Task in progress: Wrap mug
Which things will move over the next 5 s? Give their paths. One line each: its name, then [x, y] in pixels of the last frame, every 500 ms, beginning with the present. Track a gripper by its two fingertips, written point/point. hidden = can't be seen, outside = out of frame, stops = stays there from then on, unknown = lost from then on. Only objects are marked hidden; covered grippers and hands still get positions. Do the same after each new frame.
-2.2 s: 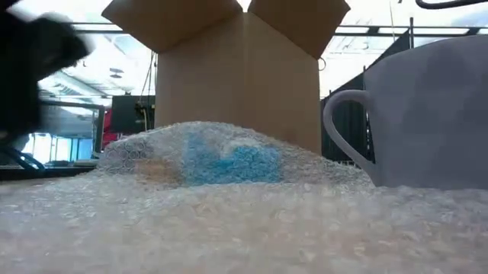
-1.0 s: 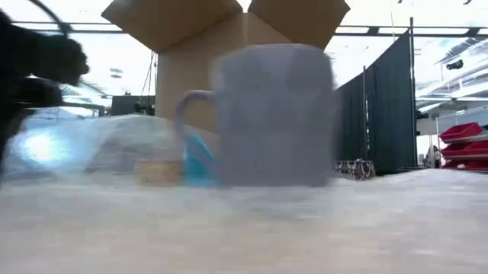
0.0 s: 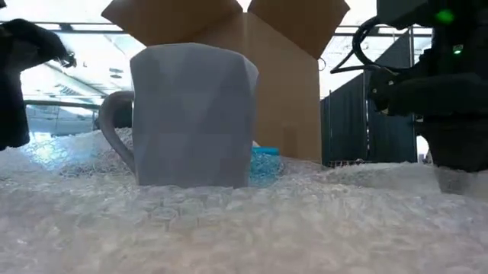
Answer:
bubble wrap sheet: [233, 210] [253, 194] [274, 178] [277, 174] [275, 174] [274, 174] [274, 174] [259, 164] [219, 140] [179, 116] [160, 104]
left gripper: [0, 151]/[21, 145] [16, 163]/[39, 155] [32, 175]/[57, 164] outside outside outside outside outside outside outside outside
right gripper: [446, 193]/[467, 192] [370, 128]/[388, 127] [294, 63]/[309, 62] [267, 47]/[282, 47] [253, 43]/[269, 43] [247, 39]/[262, 39] [245, 34]/[260, 34] [236, 34]/[251, 34] [215, 44]/[230, 42] [194, 53]/[210, 49] [175, 65]/[191, 65]

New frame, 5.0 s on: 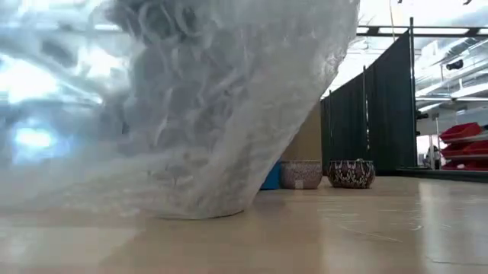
bubble wrap sheet: [160, 104] [166, 103] [156, 107] [174, 120] [191, 134] [173, 118] [150, 110] [135, 112] [131, 112] stops
right gripper: [175, 65]/[191, 65] [175, 61]/[194, 61] [164, 49]/[187, 46] [169, 49]/[197, 44] [174, 49]/[208, 42] [178, 60]/[217, 52] [191, 65]/[228, 59] [201, 67]/[230, 65] [205, 72]/[230, 72] [210, 76]/[233, 76] [210, 76]/[233, 76]

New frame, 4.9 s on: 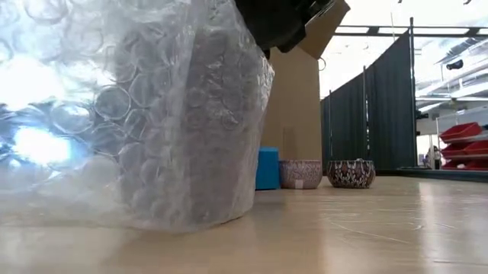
gray faceted mug: [184, 123] [198, 124] [206, 124] [216, 126] [234, 128] [252, 131] [278, 134] [285, 135] [288, 135] [289, 135] [298, 136]
bubble wrap sheet: [130, 113] [137, 114] [141, 115] [147, 118] [158, 124] [169, 129] [198, 153] [208, 162] [209, 164] [210, 166] [215, 170]
left gripper: outside outside [114, 103]/[57, 110] [132, 107]/[70, 114] [161, 114]/[92, 120] [191, 122]/[114, 126] [245, 84]/[156, 90] [249, 86]/[165, 83] [259, 73]/[171, 79] [273, 59]/[176, 72] [288, 54]/[179, 66]
right gripper: [210, 76]/[233, 76] [219, 74]/[242, 74] [225, 70]/[248, 70] [237, 69]/[259, 69] [258, 71]/[278, 71] [278, 72]/[297, 72] [305, 75]/[321, 75] [301, 70]/[316, 70] [291, 62]/[307, 62] [286, 63]/[302, 63] [293, 77]/[310, 75]

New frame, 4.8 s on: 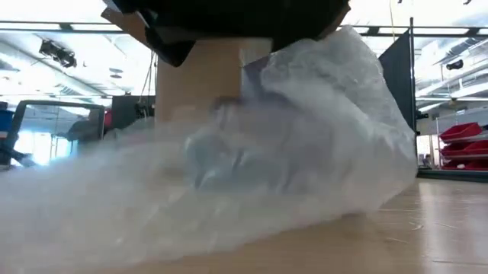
gray faceted mug: [287, 135] [314, 137] [317, 137] [325, 137] [330, 137] [333, 137] [333, 137] [351, 129] [349, 137] stops
bubble wrap sheet: [210, 168] [221, 174] [223, 174] [233, 177] [251, 185] [255, 188] [257, 189] [261, 183] stops
left gripper: [282, 57]/[177, 66] [296, 49]/[182, 66] [298, 40]/[183, 64] [307, 39]/[187, 62] [288, 31]/[185, 54] [194, 41]/[132, 49] [229, 121]/[209, 125] [292, 155]/[271, 169] [287, 155]/[261, 167] [146, 42]/[126, 91] [75, 61]/[50, 65]
right gripper: [286, 72]/[303, 72] [303, 84]/[320, 80] [300, 70]/[315, 66] [325, 82]/[342, 81] [317, 53]/[329, 50] [329, 91]/[347, 91] [336, 78]/[351, 75] [358, 91]/[377, 91] [355, 80]/[370, 76] [357, 84]/[374, 82] [343, 76]/[362, 76]

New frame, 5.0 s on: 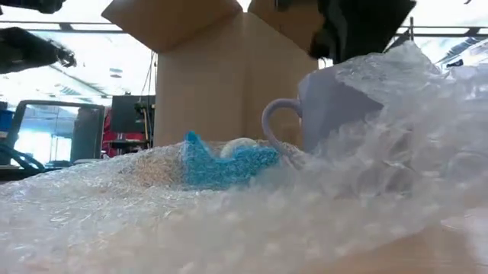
bubble wrap sheet: [259, 184] [259, 184] [258, 184] [254, 182] [233, 160] [221, 144] [223, 136] [242, 124] [289, 122] [227, 155] [242, 170]
left gripper: [75, 61]/[50, 65] [37, 124]/[11, 134] [74, 174]/[53, 185] [93, 172]/[77, 181] [133, 76]/[114, 84] outside outside outside outside [197, 54]/[170, 44] [147, 97]/[127, 92]

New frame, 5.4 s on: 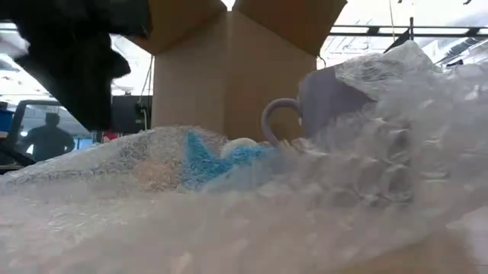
gray faceted mug: [349, 137] [349, 137] [349, 137] [349, 137] [349, 137] [349, 137] [349, 137] [350, 137] [356, 137] [362, 137] [354, 138]
bubble wrap sheet: [253, 181] [252, 181] [250, 180] [238, 163] [228, 148] [290, 123] [341, 111] [301, 108] [263, 105] [248, 106] [229, 103]
open cardboard box: [232, 87] [232, 87] [232, 87] [232, 87] [232, 87] [232, 87] [233, 87] [234, 87] [243, 86] [257, 86] [267, 85]
left gripper: [107, 131]/[91, 131] [99, 158]/[83, 160] [91, 184]/[75, 189] [127, 104]/[108, 108] outside outside [274, 34]/[263, 38] [254, 39]/[240, 43] [234, 35]/[219, 39] [225, 27]/[212, 30] outside

